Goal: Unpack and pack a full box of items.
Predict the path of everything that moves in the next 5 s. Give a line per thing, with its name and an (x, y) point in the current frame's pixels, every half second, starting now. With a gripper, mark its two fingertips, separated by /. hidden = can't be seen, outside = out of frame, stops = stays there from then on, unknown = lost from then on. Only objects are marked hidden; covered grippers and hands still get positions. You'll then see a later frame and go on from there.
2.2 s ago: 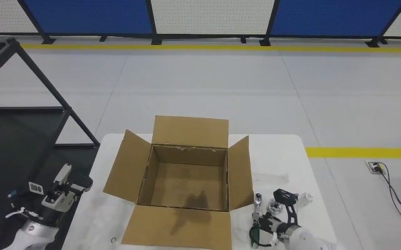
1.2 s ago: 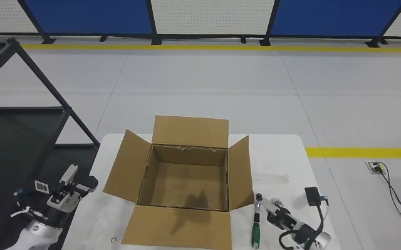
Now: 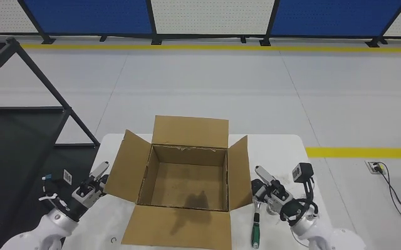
robot's left gripper: (114, 179)/(105, 162) (125, 179)/(118, 164) (120, 177)/(112, 162) (138, 177)/(134, 162) (129, 173)/(120, 158) (113, 177)/(91, 163) (140, 193)/(120, 188) (139, 188)/(124, 179) (151, 205)/(138, 199) (141, 189)/(124, 183) (119, 186)/(92, 173)
robot's right gripper: (257, 167)/(249, 185) (231, 166)/(226, 184) (231, 166)/(226, 184) (204, 164)/(204, 183) (217, 166)/(217, 180) (245, 191)/(256, 204) (232, 197)/(245, 207) (233, 201)/(248, 212) (231, 203)/(247, 213) (233, 206)/(248, 215) (195, 218)/(212, 218)

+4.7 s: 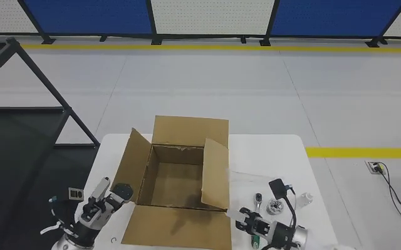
robot's left gripper: (128, 186)/(105, 179) (119, 187)/(95, 172) (122, 183)/(97, 165) (118, 179)/(91, 162) stops
robot's right gripper: (226, 211)/(239, 216) (185, 216)/(208, 215) (237, 200)/(258, 212) (248, 198)/(276, 219) (242, 206)/(275, 223) (245, 211)/(271, 219) (249, 212)/(267, 216) (257, 215)/(265, 216) (263, 219)/(263, 219) (252, 220)/(266, 222) (251, 221)/(265, 223)

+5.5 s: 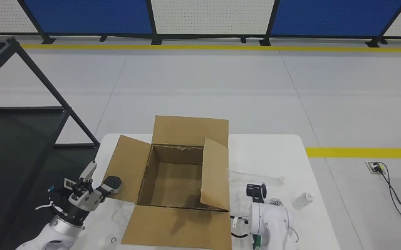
green-handled ratchet wrench: (259, 224) (257, 222) (256, 220) (257, 215) (254, 204) (245, 192) (207, 177) (177, 172) hidden hidden hidden
robot's right gripper: (250, 222)/(263, 224) (249, 219)/(262, 221) (248, 218)/(261, 221) (258, 215)/(259, 215) (254, 191)/(255, 192) (252, 185)/(253, 185) (203, 163)/(204, 162) (174, 167)/(175, 166) (199, 173)/(200, 172) (205, 171)/(206, 171) (178, 165)/(179, 165)

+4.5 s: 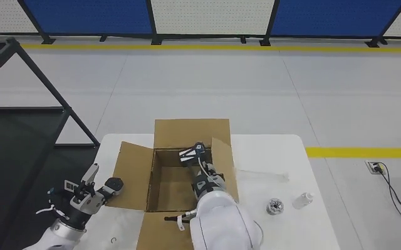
robot's left gripper: (120, 181)/(93, 164) (116, 183)/(87, 167) (116, 183)/(87, 168) (114, 183)/(84, 168) (115, 182)/(85, 166) (113, 182)/(84, 167) (112, 182)/(82, 167) (117, 182)/(89, 166) (121, 182)/(95, 166) (125, 182)/(100, 165) (126, 181)/(102, 163)
robot's right gripper: (205, 171)/(206, 171) (178, 165)/(179, 165) (178, 167)/(179, 166) (186, 177)/(187, 176) (191, 180)/(192, 179) (195, 183)/(195, 182) (193, 191)/(202, 176) (184, 183)/(194, 168) (202, 182)/(217, 169) (211, 178)/(229, 169) (232, 175)/(253, 171)

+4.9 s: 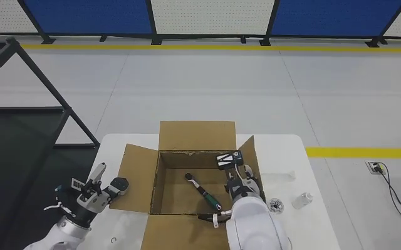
cardboard box: (195, 184) (195, 184) (195, 184) (195, 184) (195, 184) (193, 182) (192, 179) (192, 177) stops
green-handled ratchet wrench: (204, 192) (204, 192) (204, 192) (204, 192) (204, 192) (201, 190) (198, 189) (197, 187) (199, 185) stops
robot's left gripper: (125, 181)/(101, 164) (128, 180)/(105, 162) (114, 190)/(96, 170) (128, 196)/(122, 177) (127, 189)/(127, 181) (122, 180)/(122, 179) (116, 179)/(116, 178) (117, 176)/(117, 176) (119, 173)/(119, 173) (121, 173)/(121, 172) (119, 179)/(119, 165)
robot's right gripper: (228, 175)/(249, 170) (239, 175)/(260, 173) (241, 174)/(262, 172) (241, 174)/(261, 172) (240, 174)/(260, 171) (249, 180)/(270, 179) (259, 183)/(282, 183) (267, 195)/(296, 197) (279, 199)/(303, 202) (263, 208)/(299, 209) (262, 213)/(297, 214)

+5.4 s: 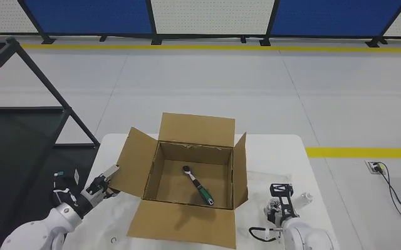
round metal part: (275, 206) (274, 202) (273, 199) (272, 198) (272, 198) (276, 187) (276, 162) (266, 146) (227, 148) (181, 155) (178, 173)
robot's left gripper: (117, 185)/(116, 165) (115, 186)/(114, 166) (116, 186)/(114, 167) (115, 188)/(113, 169) (113, 190)/(112, 171) (115, 189)/(113, 170) (126, 192)/(125, 174) (130, 190)/(128, 172) (123, 185)/(120, 167) (110, 183)/(99, 166) (113, 184)/(102, 167)
robot's right gripper: (263, 210)/(292, 211) (270, 207)/(282, 208) (265, 207)/(291, 208) (255, 199)/(292, 201) (257, 197)/(289, 200) (268, 190)/(284, 191) (271, 161)/(290, 162) (255, 142)/(274, 141) (222, 142)/(241, 137) (171, 160)/(185, 152) (170, 176)/(183, 168)

